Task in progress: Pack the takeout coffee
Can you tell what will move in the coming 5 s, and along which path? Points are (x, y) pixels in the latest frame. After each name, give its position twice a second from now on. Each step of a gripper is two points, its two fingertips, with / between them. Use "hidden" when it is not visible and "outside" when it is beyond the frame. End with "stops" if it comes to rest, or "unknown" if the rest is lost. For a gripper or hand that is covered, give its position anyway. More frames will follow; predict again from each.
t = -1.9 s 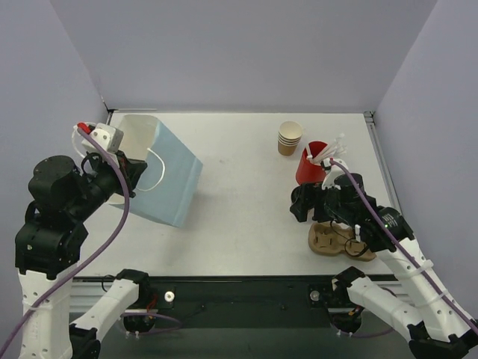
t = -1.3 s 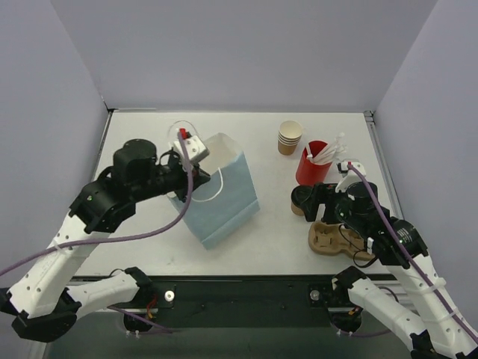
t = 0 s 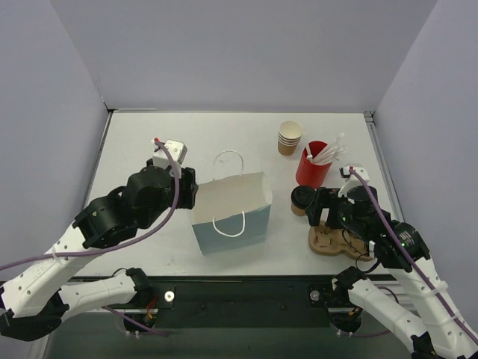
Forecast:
light blue paper bag: (232, 213) (232, 214) (220, 202) (221, 196) (225, 190) stops
robot's left gripper: (176, 180)/(197, 186) (179, 189)/(187, 191) (182, 172)/(182, 172) (185, 165)/(192, 167) (168, 168)/(192, 173) (158, 165)/(183, 168) stops
robot's right gripper: (307, 210)/(333, 209) (308, 211)/(334, 211) (319, 210)/(347, 213) (330, 224)/(353, 234) (329, 229)/(350, 241) (336, 234)/(348, 241) (334, 232)/(349, 240) (332, 233)/(350, 242) (339, 233)/(351, 241) stops

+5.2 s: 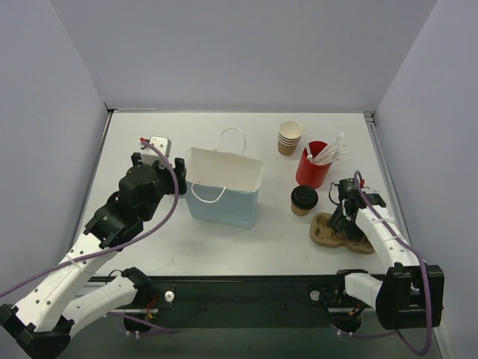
brown pulp cup carrier: (343, 233) (345, 231) (347, 228) (346, 227) (346, 221) (346, 221) (349, 216) (348, 217) (347, 218) (343, 203) (339, 184)
brown pulp cup carrier: (343, 235) (345, 232) (347, 230) (346, 228) (346, 223) stops
robot's right gripper: (337, 230)/(351, 238) (340, 225)/(353, 233) (342, 223)/(358, 233) (342, 223)/(354, 230) (344, 215)/(355, 222) (341, 218)/(354, 225) (344, 213)/(357, 219) (342, 214)/(355, 222) (343, 215)/(354, 220) (347, 211)/(358, 217) (354, 190)/(365, 197)

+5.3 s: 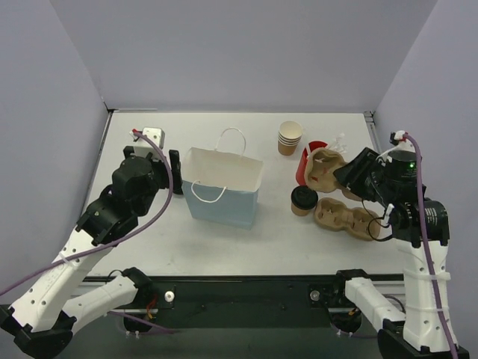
light blue paper bag: (223, 188) (223, 188) (222, 188) (222, 188) (222, 187) (229, 188) (240, 190) (240, 194) (239, 197) (242, 199) (243, 200)
brown pulp cup carrier: (336, 174) (269, 163) (235, 147) (221, 144) (223, 155) (230, 166) (240, 172) (238, 179) (238, 189) (240, 197) (242, 208)
robot's left gripper: (153, 159)/(179, 162) (167, 154)/(185, 156) (168, 162)/(185, 163) (144, 167)/(163, 163) (148, 166)/(167, 162) (151, 167)/(168, 163) (161, 170)/(177, 167) (168, 173)/(184, 170) (165, 174)/(181, 171) (163, 176)/(179, 173) (161, 173)/(178, 171)
robot's right gripper: (336, 172)/(346, 178) (270, 161)/(279, 164) (223, 145)/(232, 149) (228, 142)/(236, 149) (218, 156)/(228, 163) (229, 165)/(240, 172) (238, 173)/(250, 178) (234, 181)/(246, 184) (235, 190)/(248, 191) (238, 196)/(253, 197) (233, 197)/(257, 198)

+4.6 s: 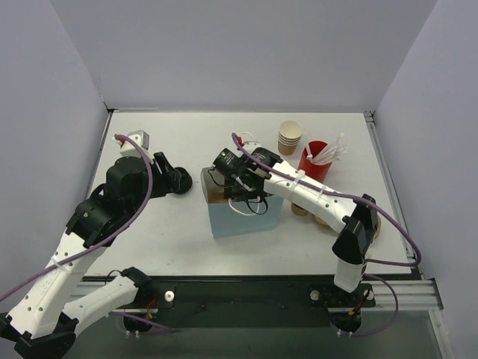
light blue paper bag: (243, 200) (243, 200) (243, 200) (244, 199) (240, 197) (235, 201) (230, 204) (230, 204) (230, 205) (230, 208) (231, 216)
brown pulp cup carrier: (240, 200) (242, 211) (242, 211) (243, 210) (239, 210) (235, 214) (231, 218) (231, 218) (231, 218) (233, 217) (237, 216)
robot's left gripper: (163, 176)/(179, 173) (160, 175)/(177, 173) (178, 181)/(193, 179) (200, 188)/(214, 186) (201, 182)/(201, 182) (188, 189)/(197, 188) (182, 186)/(195, 185) (184, 183)/(195, 183) (191, 183)/(191, 183) (193, 186)/(193, 186) (194, 193)/(194, 193)
robot's right gripper: (234, 198)/(255, 198) (234, 195)/(258, 196) (238, 176)/(262, 178) (281, 172)/(299, 173) (281, 180)/(284, 180) (267, 191)/(275, 191) (269, 179)/(281, 180) (281, 172)/(295, 173) (299, 168)/(319, 169) (292, 190)/(317, 187) (291, 192)/(316, 187)

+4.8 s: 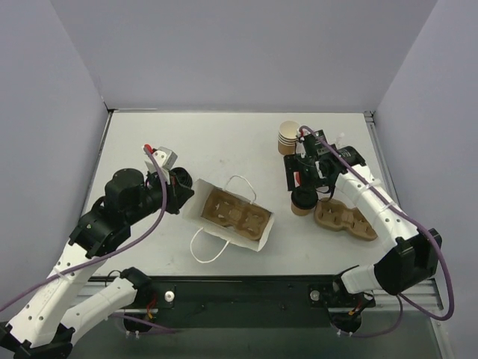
brown coffee cup with black lid: (303, 201) (303, 201) (303, 201) (303, 201) (304, 202) (305, 202) (305, 203) (306, 192) (296, 174) (261, 176) (230, 201)
robot's left gripper: (193, 191)/(193, 191) (191, 204)/(191, 204) (189, 209)/(189, 209) (188, 211)/(188, 211) (188, 211)/(188, 211) (189, 211)/(189, 211) (189, 210)/(189, 210) (187, 208)/(187, 208) stops
robot's right gripper: (290, 188)/(316, 185) (293, 199)/(318, 193) (294, 198)/(319, 192) (292, 197)/(317, 192) (293, 195)/(317, 191) (295, 195)/(320, 190) (296, 199)/(320, 195) (298, 200)/(319, 196) (292, 160)/(316, 152) (266, 181)/(284, 159) (228, 228)/(240, 201)

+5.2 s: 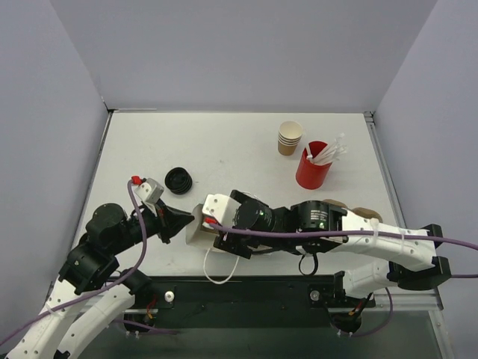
brown pulp cup carrier: (234, 223) (234, 223) (235, 222) (235, 221) (235, 214) (235, 213) (235, 211) (235, 211) (235, 210) hidden hidden
robot's right gripper: (230, 239)/(239, 212) (235, 242)/(239, 216) (241, 236)/(243, 212) (239, 236)/(241, 212) (237, 227)/(240, 204) (240, 227)/(240, 204) (243, 223)/(240, 201) (246, 221)/(242, 199) (243, 220)/(240, 198) stops

